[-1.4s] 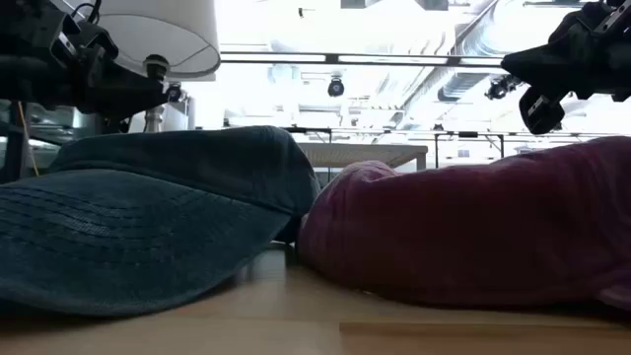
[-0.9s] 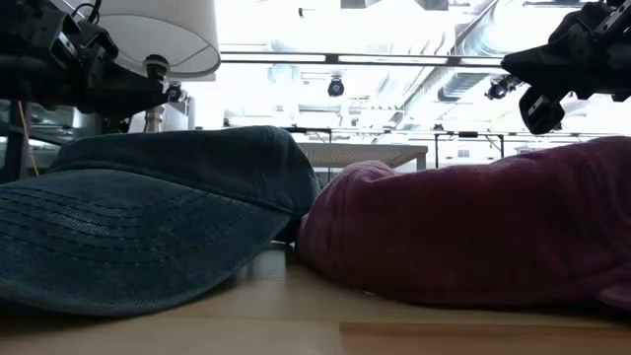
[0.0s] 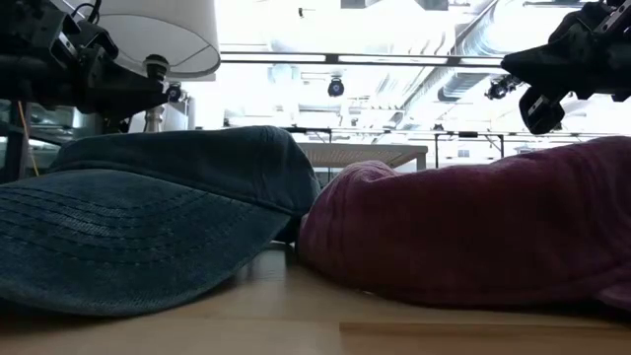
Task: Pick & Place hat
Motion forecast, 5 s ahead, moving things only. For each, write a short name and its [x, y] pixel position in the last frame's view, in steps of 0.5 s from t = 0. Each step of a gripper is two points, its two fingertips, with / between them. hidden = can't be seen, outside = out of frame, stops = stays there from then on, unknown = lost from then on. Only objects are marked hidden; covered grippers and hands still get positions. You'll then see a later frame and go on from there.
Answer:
robot's right gripper: [502, 61]/[501, 63] [502, 62]/[501, 63] [502, 62]/[500, 64] [505, 61]/[504, 63] [506, 104]/[506, 105] [529, 131]/[533, 134] [511, 158]/[536, 168] [494, 131]/[520, 138] [523, 130]/[551, 126] [524, 175]/[548, 172] [529, 208]/[542, 205]

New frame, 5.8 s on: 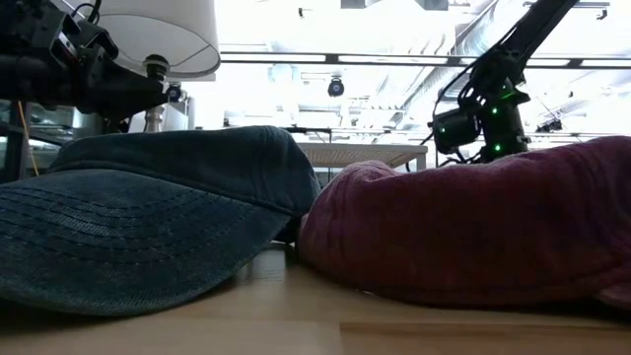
blue denim cap: hidden hidden hidden hidden hidden hidden [522, 153] [484, 111] [433, 81] [397, 81] [385, 88]
robot's right gripper: [521, 237]/[532, 234] [527, 245]/[537, 242] [532, 241]/[535, 240] [537, 227]/[540, 227] [544, 202]/[546, 203] [551, 150]/[551, 151] [536, 100]/[536, 102] [491, 56]/[491, 59] [441, 24]/[442, 28] [400, 33]/[401, 36] [382, 35]/[383, 39]

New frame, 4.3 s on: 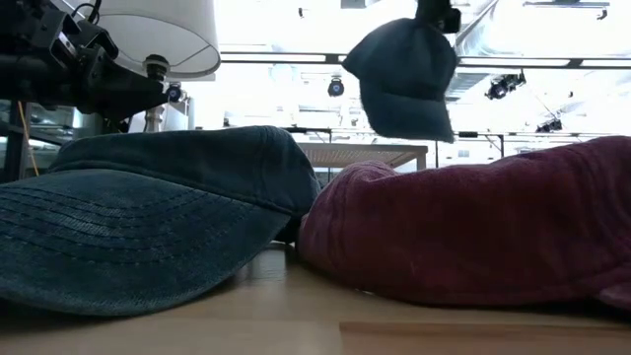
blue denim cap: [402, 79] [390, 85] [378, 92] [368, 105] [357, 115] [355, 117] [348, 114] [348, 116] [358, 121] stops
robot's right gripper: [412, 29]/[412, 33] [383, 31]/[384, 34] [379, 48]/[380, 51] [365, 72]/[366, 74] [352, 91]/[354, 93] [349, 94]/[351, 95] [327, 76]/[329, 78] [342, 90]/[345, 92] [355, 101]/[358, 102] [358, 103]/[362, 104] [361, 104]/[368, 106]

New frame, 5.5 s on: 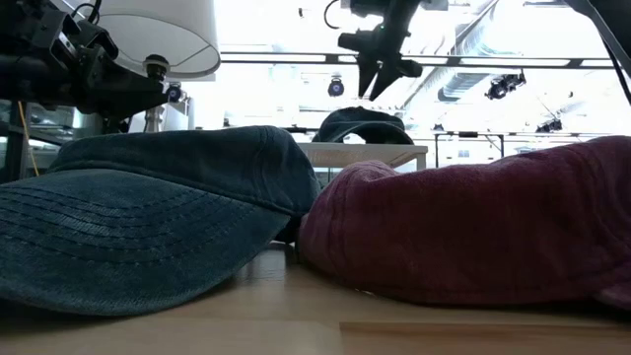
robot's right gripper: [361, 96]/[370, 100] [363, 81]/[373, 87] [383, 54]/[390, 63] [407, 19]/[410, 30] outside/[466, 9] [534, 12]/[523, 41] [523, 58]/[509, 90] [501, 159]/[459, 171] [472, 229]/[439, 223] [490, 266]/[446, 254] [471, 310]/[437, 296]

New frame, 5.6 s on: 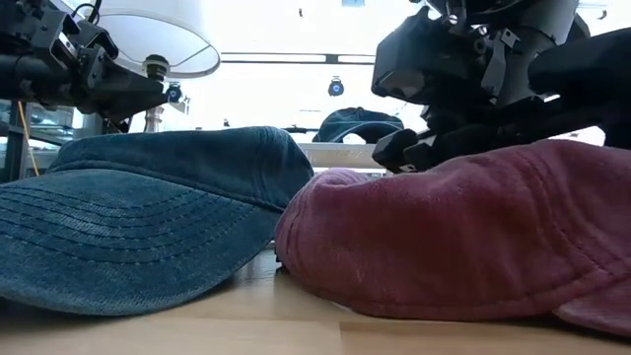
maroon cap: [471, 237] [498, 212] [497, 170] [471, 131] [450, 111] [448, 108] [443, 98] [418, 88] [400, 79] [395, 79] [391, 79]
robot's left gripper: [165, 101]/[160, 92] [165, 101]/[160, 92] [165, 101]/[160, 92] [165, 101]/[160, 92] [165, 101]/[160, 92] [165, 101]/[160, 93] [167, 103]/[164, 93] [170, 65]/[160, 43] [194, 37]/[180, 5] [261, 15]/outside outside
robot's right gripper: [455, 303]/[453, 302] [488, 219]/[487, 219] [459, 84]/[459, 84] [466, 30]/[466, 30] [451, 3]/[451, 3] [442, 12]/[442, 12] [437, 7]/[437, 7] [424, 8]/[424, 8] outside outside [396, 4]/[396, 4]

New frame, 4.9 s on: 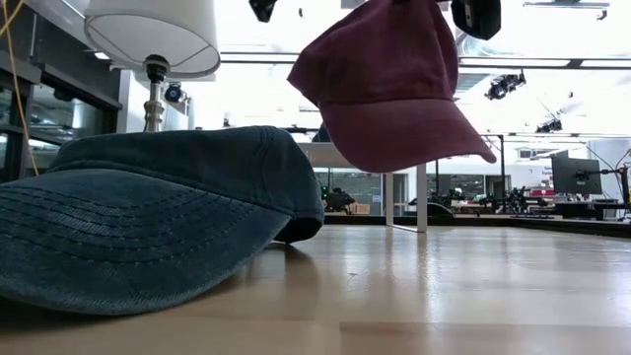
maroon cap: [391, 79] [389, 80] [386, 75] [382, 71] [379, 67] [376, 67] [359, 44] [339, 16] [324, 13] [315, 27] [305, 40]
robot's left gripper: outside outside [374, 7]/outside [368, 15]/[374, 4] [372, 9]/[373, 5] [373, 6]/[373, 5] outside outside outside outside [307, 1]/[307, 1]
robot's right gripper: [397, 4]/[397, 4] [395, 4]/[395, 4] outside outside outside outside outside outside outside outside outside

